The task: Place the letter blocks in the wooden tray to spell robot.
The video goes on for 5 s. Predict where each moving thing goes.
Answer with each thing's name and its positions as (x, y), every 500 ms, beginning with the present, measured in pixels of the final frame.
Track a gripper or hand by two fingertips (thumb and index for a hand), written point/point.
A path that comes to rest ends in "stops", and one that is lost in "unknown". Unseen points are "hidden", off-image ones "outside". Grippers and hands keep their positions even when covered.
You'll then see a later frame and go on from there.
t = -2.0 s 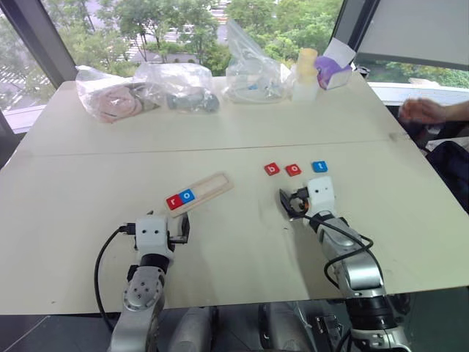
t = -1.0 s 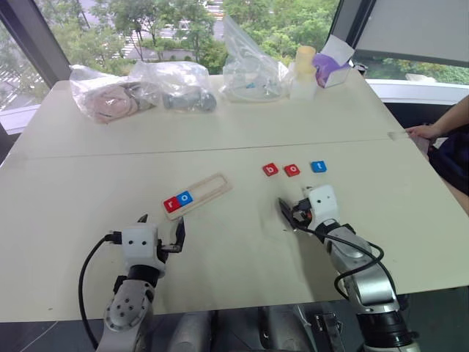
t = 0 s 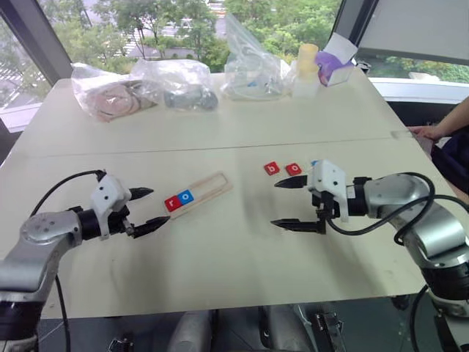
wooden tray: (197, 195) (196, 195) (199, 194) (201, 194) (205, 196) (219, 208) (246, 228) (248, 232) (236, 232) stops
red letter r block: (173, 204) (171, 203) (175, 201) (177, 201) (182, 202) (193, 212) (218, 227) (219, 230) (207, 234) stops
blue letter o block: (185, 197) (185, 197) (188, 195) (189, 195) (195, 197) (208, 208) (234, 226) (235, 229) (224, 231) stops
red letter b block: (272, 169) (271, 168) (273, 169) (274, 169) (276, 170) (277, 170) (278, 171) (275, 170) (261, 169) stops
blue letter t block: (320, 166) (319, 165) (320, 166) (323, 167) (325, 168) (326, 169) (327, 169) (324, 168) (308, 164) stops
left gripper: (155, 191)/(171, 217) (169, 189)/(180, 214) (174, 186)/(185, 212) (176, 189)/(186, 213) (180, 194)/(190, 215) (194, 203)/(200, 227) (220, 215)/(221, 244) (218, 218)/(219, 251) (187, 226)/(190, 260) (174, 215)/(185, 246) (178, 212)/(191, 243)
right gripper: (270, 222)/(274, 186) (265, 221)/(270, 185) (264, 221)/(272, 185) (264, 221)/(272, 184) (264, 220)/(272, 184) (265, 218)/(273, 182) (264, 218)/(273, 181) (261, 213)/(272, 179) (250, 187)/(269, 164) (245, 175)/(262, 157) (249, 171)/(265, 158)
human hand: (409, 128)/(412, 133) (407, 127)/(410, 131) (409, 131)/(412, 136) (412, 132)/(415, 137) (415, 133)/(419, 137) (417, 134)/(421, 139) (418, 134)/(422, 139) (413, 132)/(417, 137) (393, 124)/(396, 128) (399, 125)/(403, 130) (397, 124)/(401, 128)

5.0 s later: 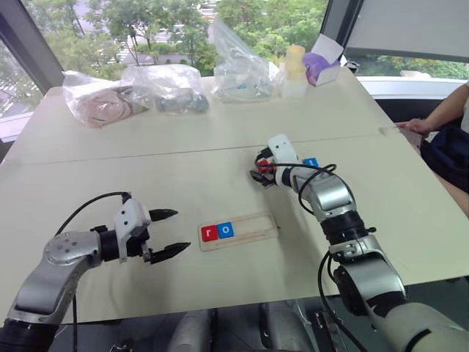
red letter b block: (263, 166) (272, 176) (314, 215) (316, 224) (316, 224) (305, 216) (256, 221) (247, 225) (245, 226) stops
left gripper: (178, 212)/(191, 243) (181, 209)/(194, 239) (186, 209)/(198, 239) (189, 205)/(201, 236) (191, 208)/(201, 241) (190, 205)/(201, 238) (191, 202)/(201, 235) (190, 203)/(202, 236) (190, 203)/(202, 237) (190, 202)/(202, 236) (194, 202)/(205, 235)
right gripper: (249, 171)/(265, 158) (264, 178)/(277, 170) (307, 216)/(322, 204) (316, 225)/(333, 199) (312, 232)/(309, 202) (298, 224)/(297, 210) (251, 232)/(248, 215) (242, 236)/(238, 217) (239, 240)/(234, 216) (244, 210)/(244, 177) (276, 172)/(292, 156)
human hand: (397, 124)/(401, 128) (398, 124)/(402, 129) (404, 126)/(408, 131) (406, 128)/(410, 132) (405, 128)/(410, 132) stops

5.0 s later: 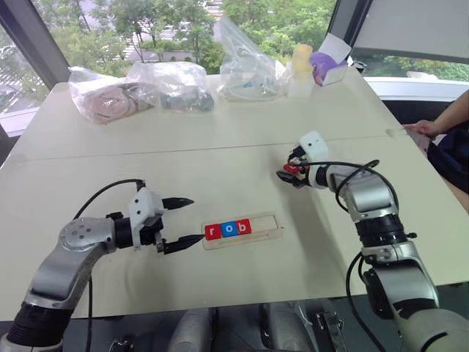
red letter o block: (291, 168) (291, 167) (305, 196) (311, 221) (311, 224) (310, 223) (305, 218) (285, 219) (261, 225) stops
left gripper: (194, 202)/(205, 235) (196, 200)/(207, 234) (199, 196)/(210, 231) stops
right gripper: (276, 172)/(292, 156) (282, 169)/(295, 161) (297, 197)/(310, 189) (308, 223)/(317, 210) (318, 234)/(317, 205) (313, 232)/(308, 200) (304, 227)/(302, 208) (283, 228)/(281, 211) (260, 233)/(258, 217) stops

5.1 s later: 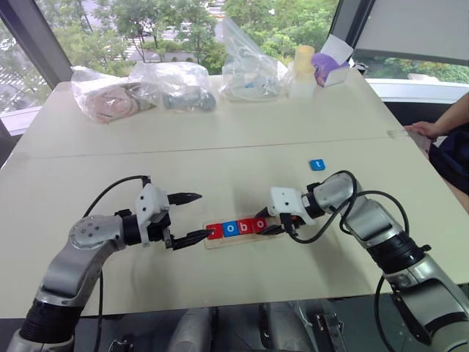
blue letter t block: (317, 165) (317, 165) (317, 165) (317, 165) (317, 165) (317, 165) (318, 165) (317, 164) (317, 187) (318, 227) (319, 226)
right gripper: (256, 233)/(254, 217) (257, 237)/(253, 213) (259, 243)/(252, 208) (262, 212)/(263, 181) (259, 215)/(260, 184) (259, 213)/(261, 181) (275, 195)/(281, 170) (299, 173)/(313, 157) (305, 189)/(321, 180) (309, 227)/(323, 220) (308, 230)/(322, 218)

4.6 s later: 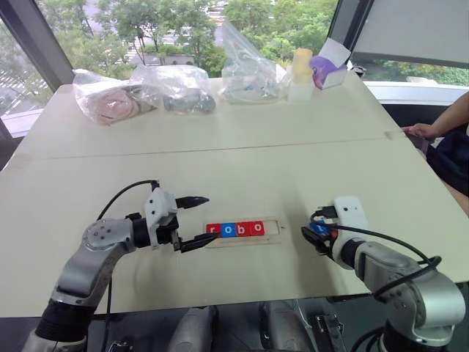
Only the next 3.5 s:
blue letter t block: (319, 227) (319, 226) (320, 225) (300, 225) (278, 226) (273, 227) stops
right gripper: (301, 227)/(325, 218) (309, 231)/(321, 218) (317, 234)/(316, 218) (298, 234)/(298, 217) (276, 235)/(276, 218) (272, 231)/(272, 211) (276, 225)/(277, 198) (279, 225)/(281, 195)

